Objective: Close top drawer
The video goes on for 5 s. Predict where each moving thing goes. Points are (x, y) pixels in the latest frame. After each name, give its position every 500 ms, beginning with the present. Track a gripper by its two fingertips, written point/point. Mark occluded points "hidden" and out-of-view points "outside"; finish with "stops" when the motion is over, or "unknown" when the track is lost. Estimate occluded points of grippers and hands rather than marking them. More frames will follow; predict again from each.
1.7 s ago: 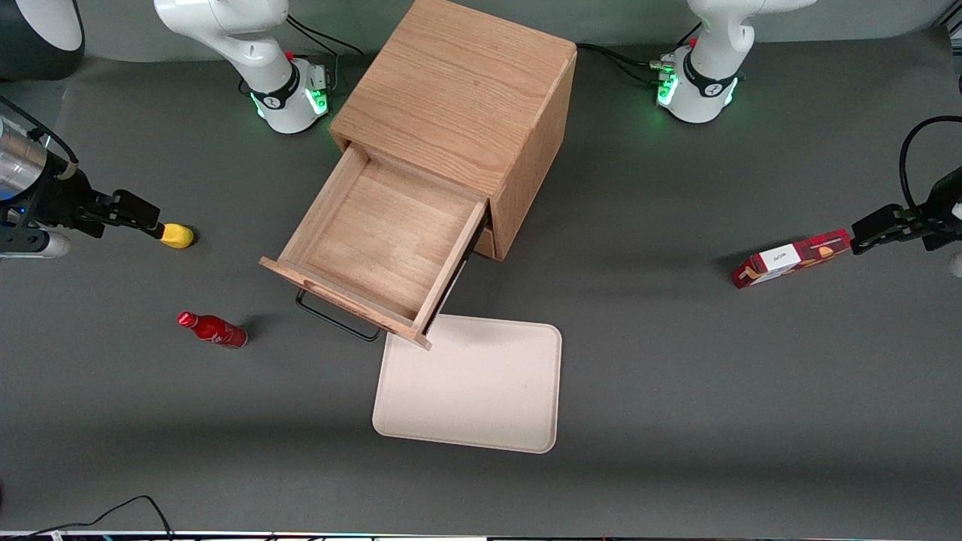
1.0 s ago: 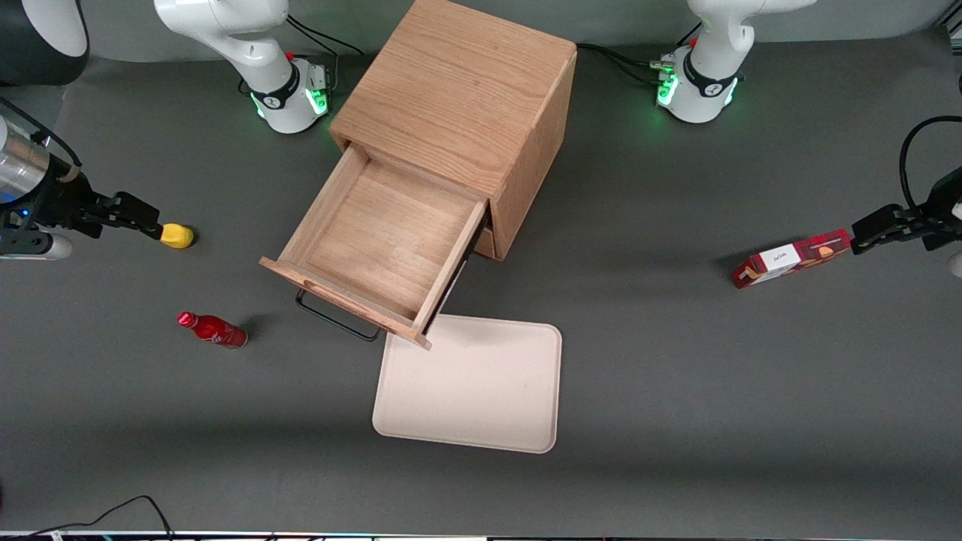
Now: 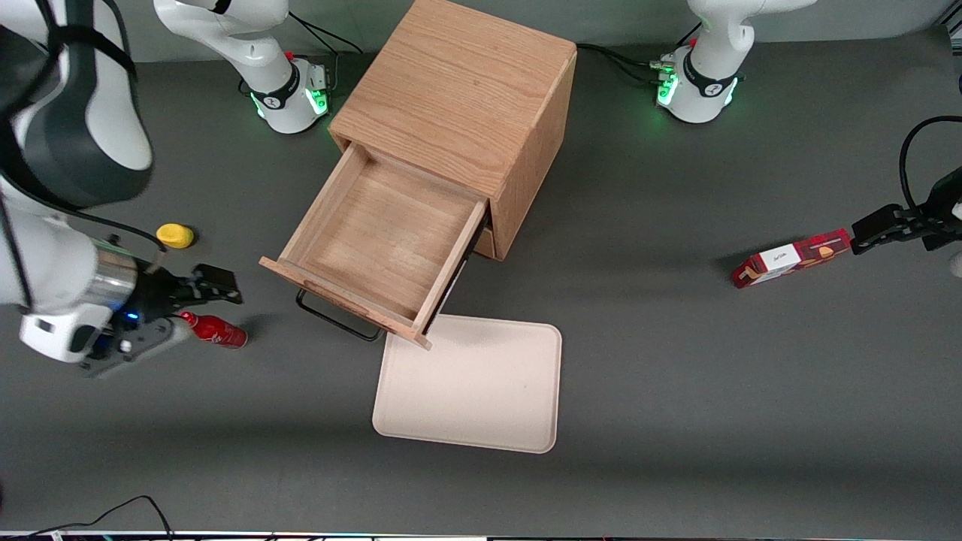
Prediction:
wooden top drawer: (386, 242) (386, 242) (386, 242) (386, 242) (386, 242) (386, 242) (386, 242) (388, 239) (394, 228) (403, 213) (413, 196)
gripper: (190, 324)/(240, 299) (258, 344)/(299, 311) (285, 350)/(318, 314) (300, 351)/(330, 315) (307, 351)/(335, 314) (312, 350)/(339, 313) (316, 351)/(343, 315) (320, 349)/(346, 312) (330, 340)/(355, 303) (340, 321)/(364, 284) (350, 305)/(375, 268)

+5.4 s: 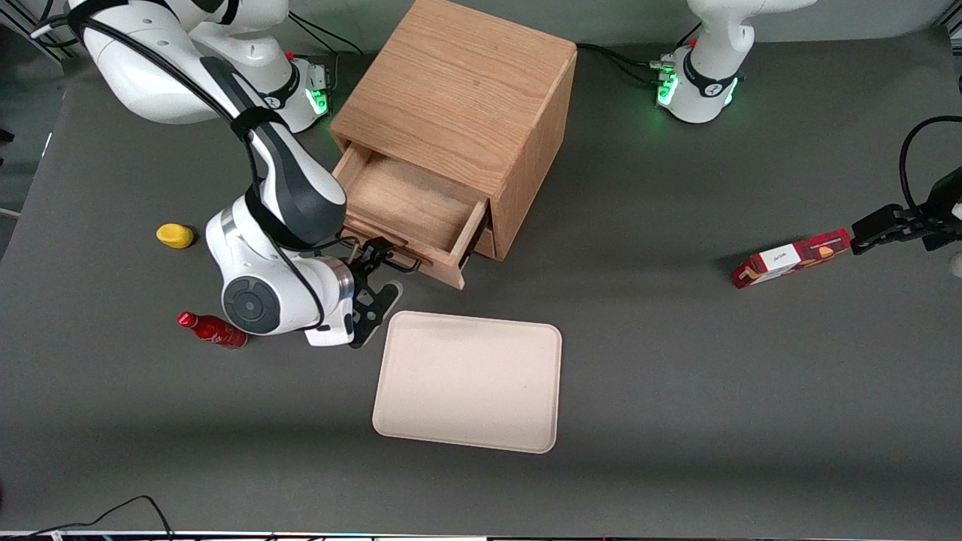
wooden top drawer: (421, 182) (428, 169) (436, 157) (442, 146) (447, 137) stops
gripper: (364, 290)/(389, 254) (371, 276)/(396, 240) (380, 263)/(406, 228) (385, 254)/(412, 218) (393, 245)/(419, 209) (399, 237)/(426, 202) (400, 236)/(427, 201) (400, 236)/(427, 201) (399, 237)/(428, 202) (392, 232)/(421, 197) (350, 241)/(387, 206)

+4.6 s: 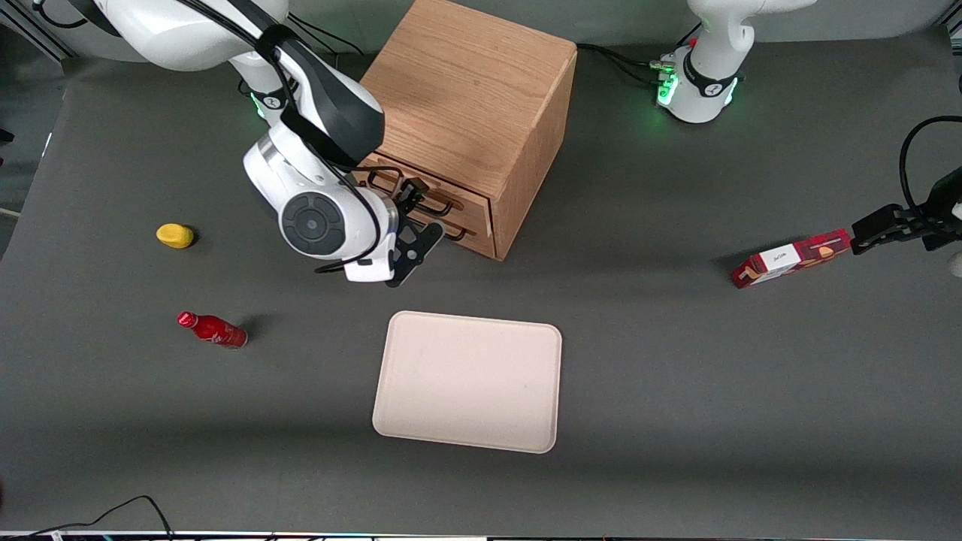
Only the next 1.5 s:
gripper: (389, 233)/(419, 197) (332, 245)/(371, 211) (196, 255)/(252, 233) (74, 277)/(132, 275)

